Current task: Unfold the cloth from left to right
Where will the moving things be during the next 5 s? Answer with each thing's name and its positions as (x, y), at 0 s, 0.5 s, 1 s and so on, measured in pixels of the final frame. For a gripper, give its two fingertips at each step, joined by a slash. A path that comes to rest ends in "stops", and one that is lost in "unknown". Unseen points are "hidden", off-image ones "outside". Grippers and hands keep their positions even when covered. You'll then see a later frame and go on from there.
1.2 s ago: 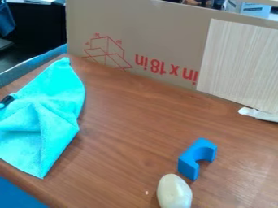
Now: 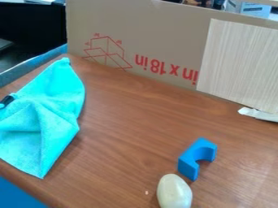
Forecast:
turquoise cloth: (42, 117) (42, 117) (42, 117) (42, 117) (42, 117) (42, 117) (46, 120) (51, 122) (57, 118) (63, 113) (69, 112)
black robot gripper: outside outside outside (0, 108)/(10, 103) (2, 106)/(10, 102) (4, 104)/(10, 101) (30, 92)/(36, 89) (63, 81)/(69, 78) (95, 78)/(101, 75) (126, 74)/(133, 73) (142, 76)/(149, 75)

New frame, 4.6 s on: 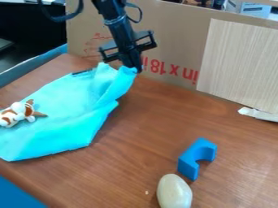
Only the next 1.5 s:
turquoise cloth: (64, 112) (70, 112) (74, 112) (76, 112)
black robot gripper: (132, 74)/(139, 72) (143, 77)/(150, 76) (146, 81)/(157, 79) (139, 86)/(163, 84)

